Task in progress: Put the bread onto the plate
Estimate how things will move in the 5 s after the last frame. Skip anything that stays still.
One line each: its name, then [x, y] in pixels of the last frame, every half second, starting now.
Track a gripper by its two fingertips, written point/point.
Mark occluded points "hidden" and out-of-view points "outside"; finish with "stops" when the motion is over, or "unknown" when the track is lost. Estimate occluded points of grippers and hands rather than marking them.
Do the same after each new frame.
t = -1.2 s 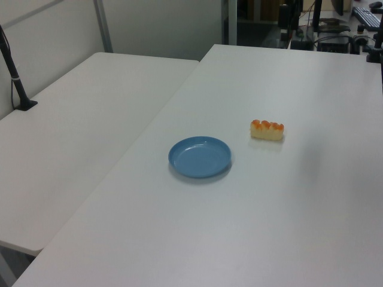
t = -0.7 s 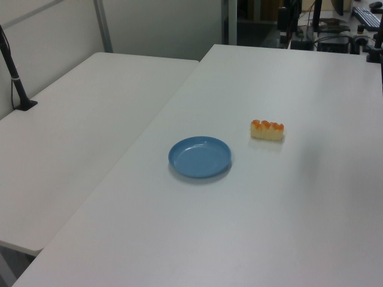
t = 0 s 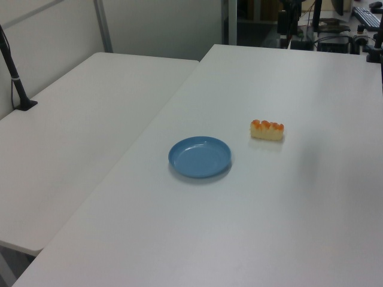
orange-topped bread: [267, 130] [267, 130] [267, 130] [267, 130] [267, 130] [267, 130] [267, 129] [265, 105] [258, 85] [229, 108] [208, 139]
gripper: [293, 35]/[285, 46] [293, 36]/[285, 48] [293, 38]/[285, 49] [292, 46]/[284, 58] [279, 77]/[272, 90] [268, 111]/[265, 126] [267, 129]/[266, 138] [265, 105]/[264, 111] [265, 77]/[263, 82] [223, 109]/[219, 116] [211, 139]/[203, 149]

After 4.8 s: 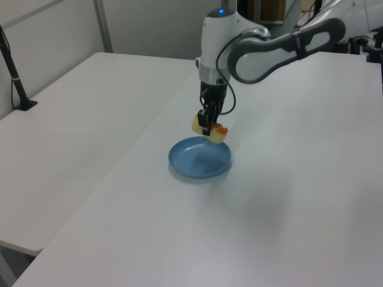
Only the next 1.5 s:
orange-topped bread: [209, 129] [205, 151] stops
gripper: [212, 128]/[206, 135] [211, 149]/[202, 162] [225, 101]/[212, 115] [280, 44]/[272, 56]

